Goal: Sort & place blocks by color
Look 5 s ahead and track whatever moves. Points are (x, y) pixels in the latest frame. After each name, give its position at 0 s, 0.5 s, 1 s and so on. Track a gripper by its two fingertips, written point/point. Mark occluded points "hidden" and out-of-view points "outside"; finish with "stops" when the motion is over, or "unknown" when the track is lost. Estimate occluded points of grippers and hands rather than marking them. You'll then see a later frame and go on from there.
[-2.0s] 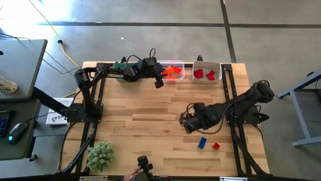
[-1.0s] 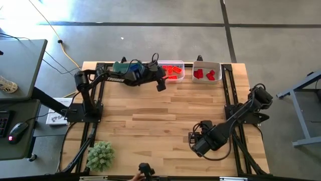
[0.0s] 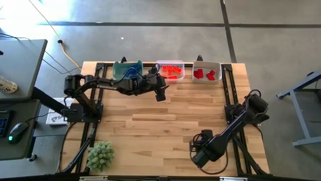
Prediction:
robot's left gripper: (167, 78)/(169, 85) (166, 80)/(168, 87) (166, 80)/(168, 87) (166, 80)/(168, 87) (166, 80)/(168, 87) (166, 80)/(167, 86) (164, 79)/(166, 85) (167, 82)/(169, 87) (164, 81)/(166, 83) (163, 83)/(164, 85) (161, 81)/(160, 83)
robot's right gripper: (200, 146)/(207, 147) (199, 146)/(206, 147) (199, 146)/(206, 146) (198, 145)/(205, 146) (197, 145)/(204, 146) (198, 145)/(202, 146) (193, 143)/(197, 144) (182, 129)/(186, 129) (175, 113)/(178, 112) (165, 102)/(167, 100) (164, 97)/(165, 95)

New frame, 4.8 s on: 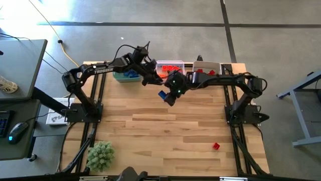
blue block: (163, 95) (163, 91) (164, 88) (165, 85) (166, 84) (166, 82) (167, 80) (167, 79) (167, 78) (167, 77) (164, 74)
robot's left gripper: (163, 81)/(162, 84) (162, 80)/(161, 83) (163, 78)/(162, 82) (163, 78)/(162, 81) (163, 73)/(164, 77) (162, 75)/(162, 78) (166, 76)/(165, 80) (167, 79)/(166, 82) (167, 78)/(167, 80) (168, 77)/(168, 79) (165, 74)/(165, 76)
robot's right gripper: (164, 101)/(166, 98) (165, 96)/(166, 94) (166, 92)/(166, 90) (167, 90)/(167, 88) (168, 88)/(168, 86) (172, 87)/(172, 85) (171, 85)/(171, 83) (169, 85)/(169, 83) (169, 85)/(169, 82) (169, 84)/(170, 81) (169, 81)/(171, 77)

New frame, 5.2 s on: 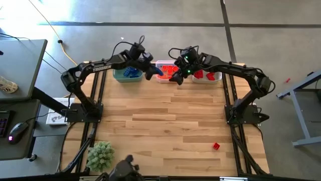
blue block: (158, 71) (137, 66) hidden (136, 73) (136, 74) hidden hidden hidden hidden hidden hidden
long red block: (288, 80) (282, 84) stops
robot's left gripper: (159, 70)/(160, 73) (140, 59)/(142, 61) (131, 61)/(134, 64) (129, 61)/(133, 65) (135, 65)/(139, 69) (142, 73)/(146, 77) (146, 83)/(150, 87) (148, 88)/(151, 93) (148, 89)/(151, 93) (148, 88)/(151, 92) (150, 78)/(153, 83)
robot's right gripper: (169, 80)/(172, 77) (171, 90)/(174, 86) (182, 103)/(187, 99) (192, 115)/(198, 110) (203, 119)/(209, 114) (212, 128)/(217, 122) (215, 142)/(220, 136) (215, 148)/(219, 143) (214, 150)/(218, 144) (213, 148)/(215, 146) (198, 134)/(200, 132)

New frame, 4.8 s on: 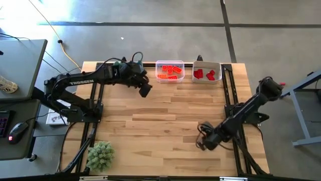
robot's left gripper: (149, 83)/(152, 87) (147, 70)/(150, 75) (131, 57)/(134, 63) (127, 68)/(129, 74) (134, 83)/(135, 89) (133, 93)/(133, 99) (130, 97)/(129, 102) stops
robot's right gripper: (204, 143)/(206, 141) (191, 114)/(193, 113) (195, 74)/(197, 74) (202, 71)/(205, 71) (200, 71)/(205, 72) (190, 64)/(194, 64) (184, 69)/(186, 65) (193, 88)/(194, 83) (196, 103)/(196, 98) (197, 100)/(198, 96) (197, 98)/(199, 94)

